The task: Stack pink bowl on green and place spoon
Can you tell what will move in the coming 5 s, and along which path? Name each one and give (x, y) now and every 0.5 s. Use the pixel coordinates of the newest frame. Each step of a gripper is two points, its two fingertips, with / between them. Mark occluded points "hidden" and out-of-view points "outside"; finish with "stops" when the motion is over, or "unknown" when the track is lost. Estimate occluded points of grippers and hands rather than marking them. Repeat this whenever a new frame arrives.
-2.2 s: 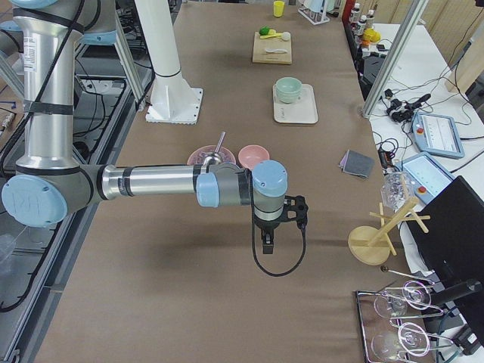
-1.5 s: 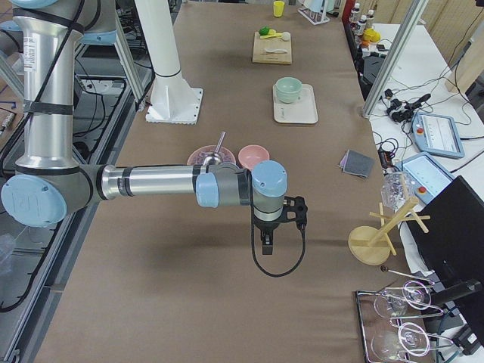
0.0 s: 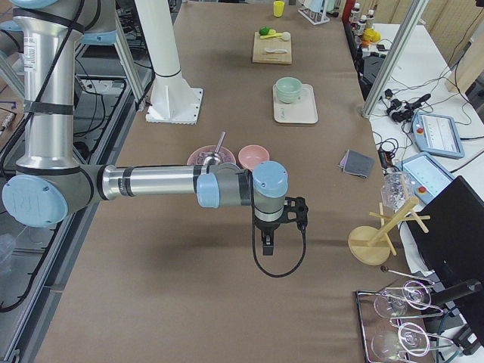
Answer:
robot's left gripper: outside outside outside (285, 5)/(284, 11) (286, 14)/(285, 21) (285, 20)/(285, 28) stops
robot's right gripper: (266, 223)/(268, 249) (267, 223)/(268, 249) (267, 221)/(268, 248) (276, 212)/(279, 238) (289, 189)/(295, 214) (289, 166)/(294, 187) (280, 153)/(285, 173) (267, 151)/(273, 169) (263, 158)/(268, 175) (264, 164)/(265, 167) (273, 157)/(273, 157)

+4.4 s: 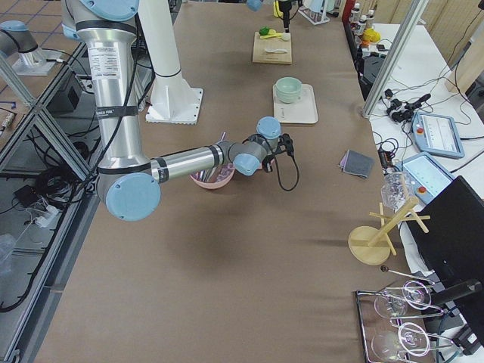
small pink bowl: hidden hidden (287, 126) (289, 124) (292, 120) (293, 118) (293, 118) (293, 118) (294, 118) (294, 117) (297, 107)
robot's left gripper: (285, 23)/(284, 31) (285, 23)/(284, 31) (282, 32)/(281, 40) (281, 42)/(280, 50) (281, 45)/(281, 51) (280, 46)/(280, 51) (279, 47)/(278, 50) (278, 48)/(278, 51) (278, 48)/(277, 51) (278, 49)/(277, 50) (279, 42)/(279, 44)
robot's right gripper: (264, 164)/(265, 168) (271, 159)/(271, 159) (283, 143)/(283, 144) (290, 134)/(291, 135) (293, 129)/(293, 130) (293, 128)/(293, 129) (293, 128)/(294, 129) (294, 128)/(294, 129) (294, 128)/(294, 129) (294, 128)/(294, 129) (296, 124)/(296, 125)

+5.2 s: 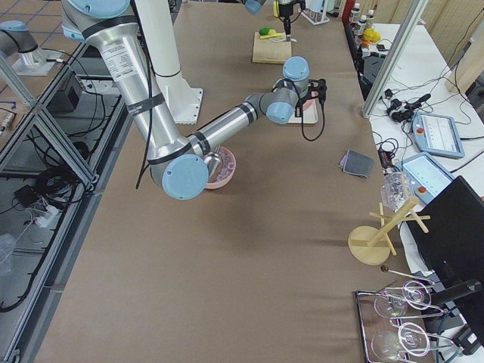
small pink bowl: (300, 99) (299, 87) (298, 76) (293, 75) (291, 78) (289, 82) hidden hidden hidden (289, 83) (289, 83)
white spoon: (284, 40) (289, 39) (295, 39) (296, 41) (297, 42) (297, 43) hidden hidden hidden (296, 82) (296, 82)
robot's left gripper: (284, 39)/(284, 41) (294, 38)/(295, 38) (297, 38)/(298, 38) (299, 40)/(300, 40) (299, 40)/(300, 40) (299, 42)/(301, 42) (302, 62)/(303, 63) (299, 70)/(301, 71) (286, 66)/(292, 69) (285, 40)/(288, 47) (295, 9)/(294, 19)
robot's right gripper: (298, 113)/(298, 114) (298, 97)/(298, 98) (295, 86)/(295, 87) (290, 84)/(290, 85) (287, 86)/(286, 88) (289, 78)/(287, 92) (293, 83)/(290, 99) (297, 93)/(296, 110) (298, 101)/(298, 119) (299, 129)/(301, 147) (299, 183)/(305, 205)

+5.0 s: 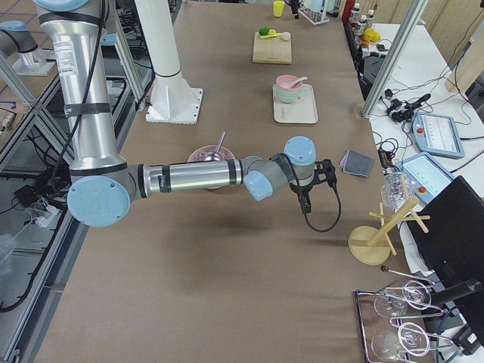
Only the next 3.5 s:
robot's left gripper: (294, 10)/(294, 20) outside/(295, 6) outside/(286, 1) outside/(280, 1) outside outside stops
robot's right gripper: (299, 180)/(305, 202) (298, 211)/(301, 236) (289, 208)/(293, 233) (272, 202)/(276, 226) (265, 205)/(268, 229) (263, 208)/(265, 233) stops

